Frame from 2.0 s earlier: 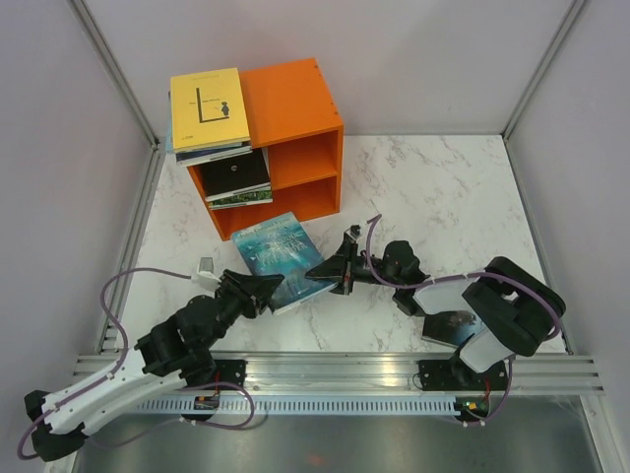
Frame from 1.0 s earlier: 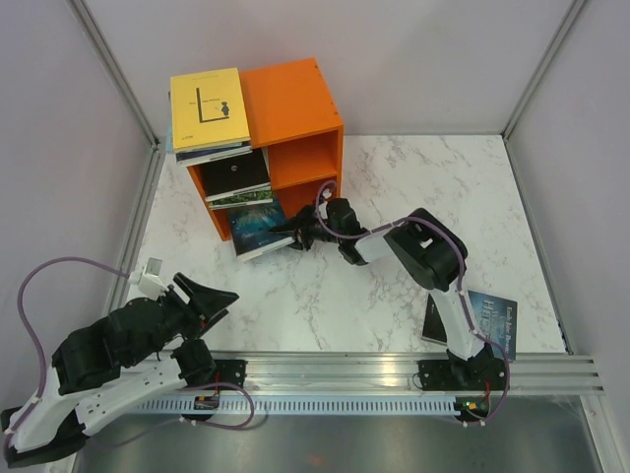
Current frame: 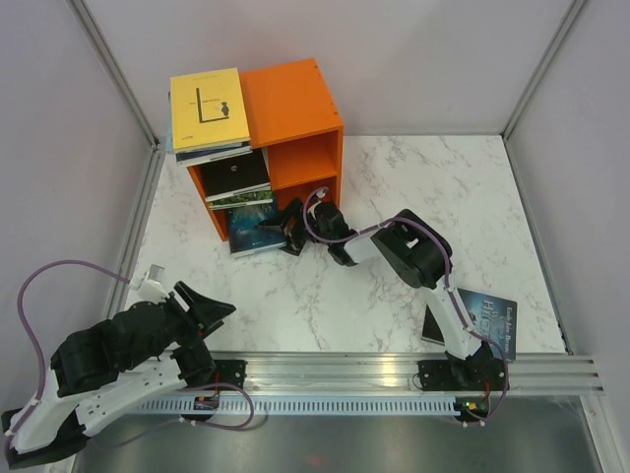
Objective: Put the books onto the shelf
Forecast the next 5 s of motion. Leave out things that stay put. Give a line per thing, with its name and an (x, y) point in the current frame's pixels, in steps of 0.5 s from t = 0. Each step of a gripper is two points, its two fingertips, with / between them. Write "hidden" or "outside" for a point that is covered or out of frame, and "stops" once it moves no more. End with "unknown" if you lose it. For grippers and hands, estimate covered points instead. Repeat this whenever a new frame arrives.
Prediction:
teal ocean-cover book: (253, 221) (254, 223) (254, 220) (254, 212) (253, 207) (252, 202) stops
dark Wuthering Heights book: (471, 320) (471, 320) (471, 320) (471, 320) (471, 320) (471, 320) (471, 320) (471, 320) (471, 320) (464, 319) (433, 319)
orange shelf: (268, 153) (268, 153) (268, 151) (269, 147) (268, 143) stops
robot's left gripper: (222, 319)/(233, 306) (226, 321)/(237, 309) (228, 319)/(239, 307) (229, 319)/(240, 306) (229, 319)/(239, 307) (227, 319)/(238, 308) (232, 318)/(243, 307) (299, 314)/(315, 308) (321, 314)/(336, 310) (322, 311)/(337, 308) (317, 308)/(332, 306)
robot's right gripper: (262, 225)/(273, 242) (274, 247)/(280, 254) (272, 252)/(274, 254) (267, 239)/(269, 241) (251, 239)/(253, 242) (246, 236)/(248, 240) (290, 242)/(307, 256) (447, 237)/(472, 258) (511, 279)/(536, 302) (499, 285)/(513, 313) (405, 243)/(421, 267)

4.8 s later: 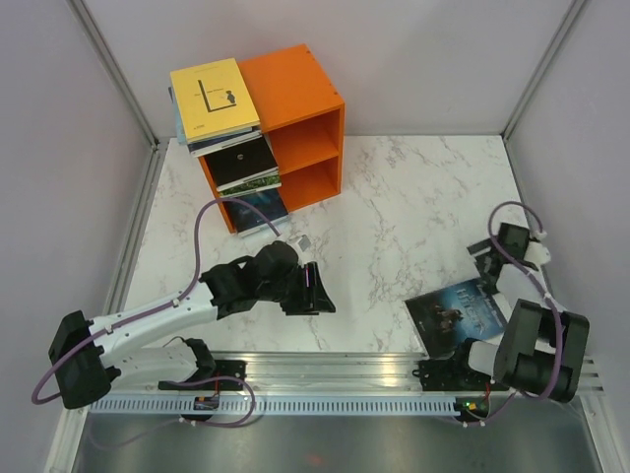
dark Wuthering Heights book: (458, 317) (380, 323) (364, 324) (364, 324) (365, 324) (365, 323) (360, 306) (345, 280) (336, 276) (331, 268) (329, 259)
robot's left gripper: (319, 310)/(334, 308) (303, 299)/(318, 295) (299, 317)/(314, 312) (321, 325)/(337, 322) (348, 337)/(358, 334) (341, 338)/(350, 332) (331, 318)/(339, 310) (320, 297)/(324, 286) (328, 274)/(329, 271) (321, 269)/(324, 265) (320, 260)/(322, 256)
robot's right gripper: (470, 256)/(483, 283) (327, 242)/(347, 261) (379, 271)/(404, 289) (375, 298)/(397, 316) (369, 296)/(387, 313) (372, 307)/(376, 309) (367, 285)/(369, 288) (355, 260)/(356, 265) (347, 255)/(348, 259) (347, 271)/(349, 292) (355, 271)/(354, 284)

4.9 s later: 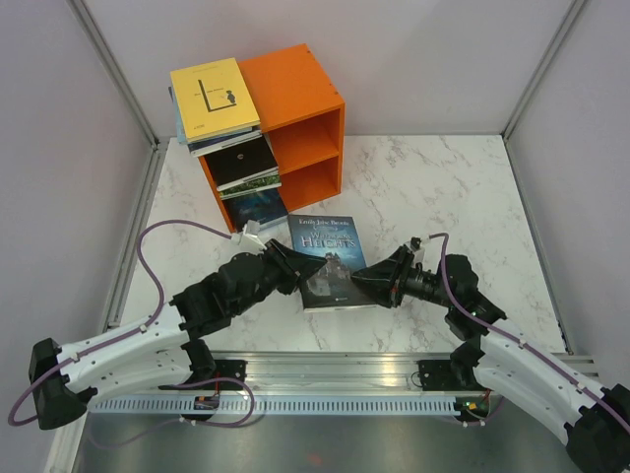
dark Wuthering Heights book: (331, 262) (323, 252) (319, 249) (316, 254) (308, 253) (280, 223) (257, 199) (252, 194) (251, 198) stops
robot's left gripper: (320, 262)/(323, 258) (314, 255)/(316, 250) (312, 248)/(314, 243) (295, 279)/(304, 266) (257, 296)/(278, 279) (234, 300)/(258, 285) (214, 301)/(240, 286) (200, 302)/(225, 287) (199, 301)/(223, 286) (199, 302)/(224, 287) (205, 305)/(230, 288)
robot's right gripper: (353, 275)/(352, 287) (356, 263)/(353, 278) (351, 260)/(350, 266) (347, 271)/(348, 277) (330, 257)/(332, 263) (302, 224)/(304, 230) (278, 201)/(280, 206) (268, 198)/(270, 203) (265, 194)/(273, 216) (272, 215)/(284, 236) (276, 221)/(283, 233)

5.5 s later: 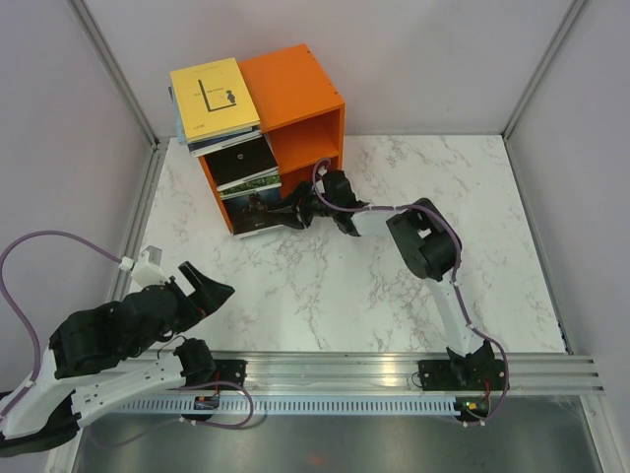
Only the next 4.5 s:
robot's left gripper: (205, 306)/(231, 288) (207, 305)/(233, 288) (223, 294)/(260, 284) (213, 250)/(246, 238) (173, 252)/(199, 232) (182, 245)/(209, 231) (207, 228)/(238, 226) stops
robot's right gripper: (270, 211)/(275, 220) (283, 200)/(283, 214) (298, 206)/(311, 220) (355, 237)/(383, 238) (377, 243)/(408, 239) (384, 254)/(414, 248) (394, 238)/(427, 236) (410, 254)/(444, 249) (434, 233)/(466, 237) (424, 222)/(456, 222)

